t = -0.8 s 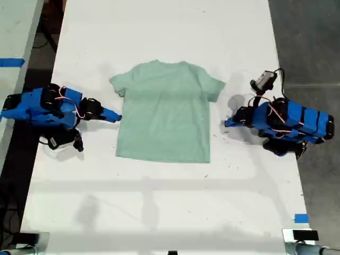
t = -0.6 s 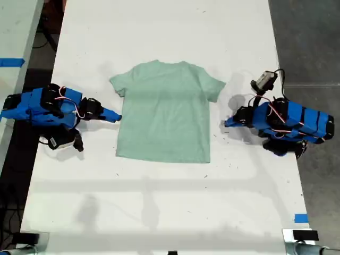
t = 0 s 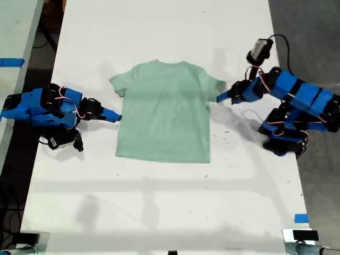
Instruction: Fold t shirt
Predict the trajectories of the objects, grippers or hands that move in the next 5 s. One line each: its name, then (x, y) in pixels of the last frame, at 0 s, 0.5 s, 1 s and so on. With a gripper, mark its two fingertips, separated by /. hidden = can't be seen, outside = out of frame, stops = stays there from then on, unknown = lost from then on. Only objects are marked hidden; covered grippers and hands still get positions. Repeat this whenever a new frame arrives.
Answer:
mint green t-shirt: (165, 110) (166, 110) (172, 108) (174, 110) (171, 112) stops
robot's right gripper: (230, 99)/(240, 102) (232, 79)/(247, 84) (233, 80)/(234, 80) (206, 71)/(207, 71) (182, 80)/(194, 81) (220, 94)/(221, 94) (226, 128)/(227, 128) stops

